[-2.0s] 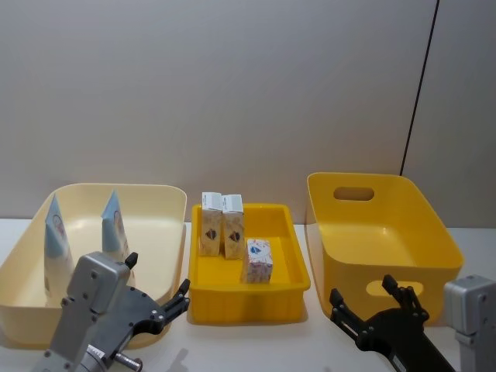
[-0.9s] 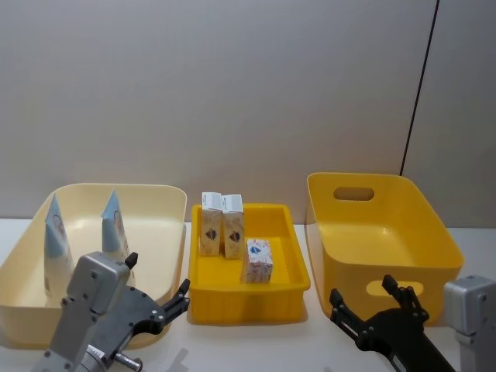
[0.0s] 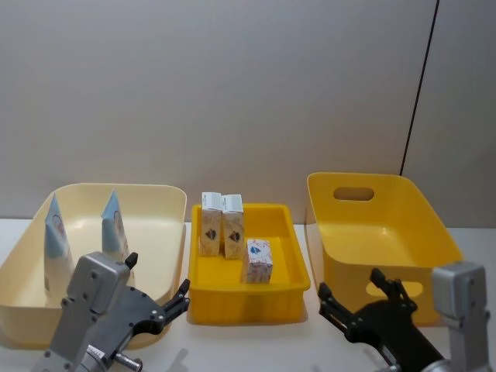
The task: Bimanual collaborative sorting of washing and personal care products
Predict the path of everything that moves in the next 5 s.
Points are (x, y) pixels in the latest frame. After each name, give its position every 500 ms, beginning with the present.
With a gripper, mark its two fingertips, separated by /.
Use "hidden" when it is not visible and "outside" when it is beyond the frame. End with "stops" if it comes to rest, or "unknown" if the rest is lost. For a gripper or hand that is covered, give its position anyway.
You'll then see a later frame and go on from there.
small floral-patterned carton: (257, 261) (257, 261) (257, 261) (257, 261) (257, 261) (257, 261) (257, 261) (255, 261) (257, 254) (281, 220) (304, 186)
robot's right gripper: (321, 286)/(372, 270) (283, 252)/(332, 241) (261, 241)/(310, 235) (248, 249)/(297, 244) (248, 256)/(295, 250) (239, 260)/(286, 255) (234, 258)/(280, 254) (241, 255)/(268, 254) (244, 254)/(264, 252) (245, 223)/(265, 222) (271, 172)/(291, 172)

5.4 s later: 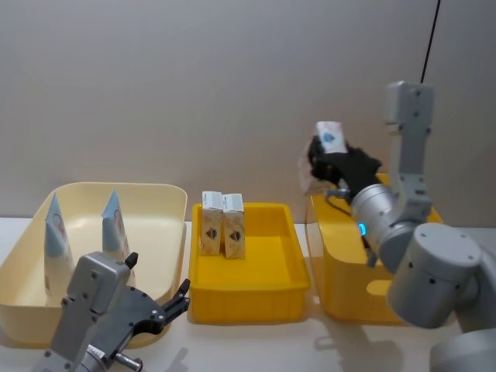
small floral-patterned carton: (322, 158) (351, 167) (365, 199) (372, 254) (383, 269) stops
robot's left gripper: (135, 254)/(185, 280) (135, 254)/(185, 280) (135, 254)/(185, 280) (135, 254)/(185, 280) (135, 254)/(185, 280) (137, 229)/(187, 260) (128, 215)/(175, 249) (97, 199)/(148, 231) (79, 211)/(130, 236) (83, 220)/(131, 244) (88, 228)/(132, 252)
robot's right gripper: (322, 139)/(344, 140) (370, 144)/(392, 144) (351, 161)/(372, 160) (329, 167)/(368, 166) (323, 170)/(368, 168) stops

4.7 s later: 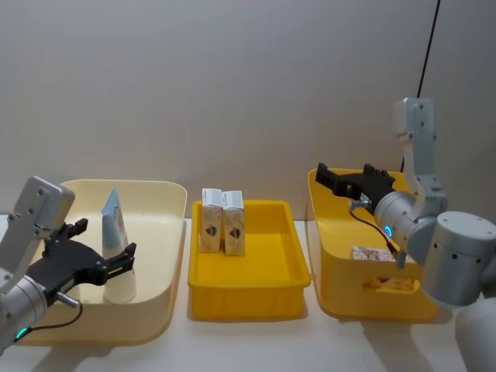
blue and white tube: (118, 249) (118, 249) (118, 249) (118, 249) (119, 249) (121, 248) (121, 247) (122, 247) (122, 247) (122, 246) (123, 216)
robot's left gripper: (86, 223)/(132, 247) (90, 229)/(133, 253) (98, 221)/(141, 246) (103, 216)/(144, 241) (106, 216)/(143, 238) (116, 221)/(134, 232) (119, 224)/(129, 230) (119, 224)/(129, 230) (119, 224)/(129, 230) (119, 224)/(129, 230) (122, 202)/(132, 208)

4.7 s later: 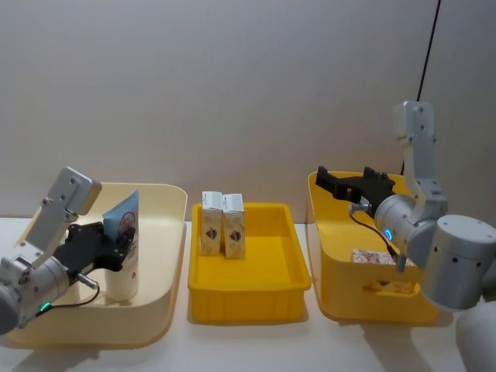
blue and white tube: (122, 246) (124, 196) (124, 151) (122, 128) (125, 126) (139, 124) (151, 126) (154, 129) (154, 133) (152, 141) (150, 152)
robot's left gripper: (119, 222)/(129, 228) (124, 177)/(133, 183) (122, 121)/(132, 128) (121, 101)/(131, 108) (121, 104)/(131, 112) (134, 101)/(144, 109) (150, 104)/(159, 112) (154, 109)/(163, 116) (152, 112)/(162, 120) (150, 119)/(160, 126) (147, 129)/(157, 136)
robot's right gripper: (322, 170)/(366, 169) (322, 170)/(366, 169) (315, 170)/(359, 168) (281, 175)/(324, 165) (247, 186)/(287, 167) (222, 195)/(260, 174) (180, 214)/(214, 188) (160, 219)/(192, 190) (163, 215)/(195, 186) (152, 207)/(185, 178) (143, 198)/(177, 170)

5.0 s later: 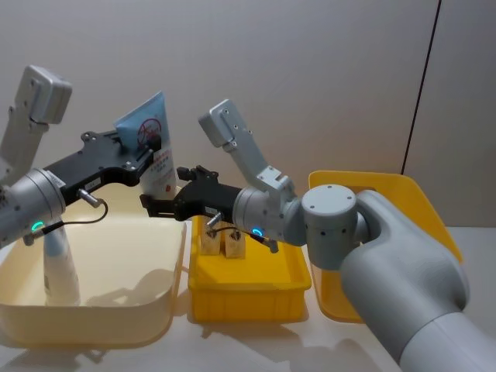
blue and white tube: (150, 152) (148, 156) (148, 157) (148, 157) (148, 157) (148, 157) (195, 143) (257, 138) (320, 134) (373, 141) (391, 196)
robot's left gripper: (147, 129)/(157, 136) (146, 132)/(156, 139) (146, 132)/(156, 139) (146, 133)/(156, 140) (146, 133)/(156, 140) (138, 126)/(167, 146) (132, 122)/(172, 150) stops
robot's right gripper: (143, 198)/(177, 170) (132, 196)/(165, 171) (133, 192)/(157, 174) (132, 191)/(155, 175) (132, 191)/(155, 175) (133, 191)/(156, 174) (181, 174)/(204, 158) (243, 160)/(268, 147) (309, 155)/(336, 144) (370, 165)/(399, 157) (392, 177)/(437, 166)

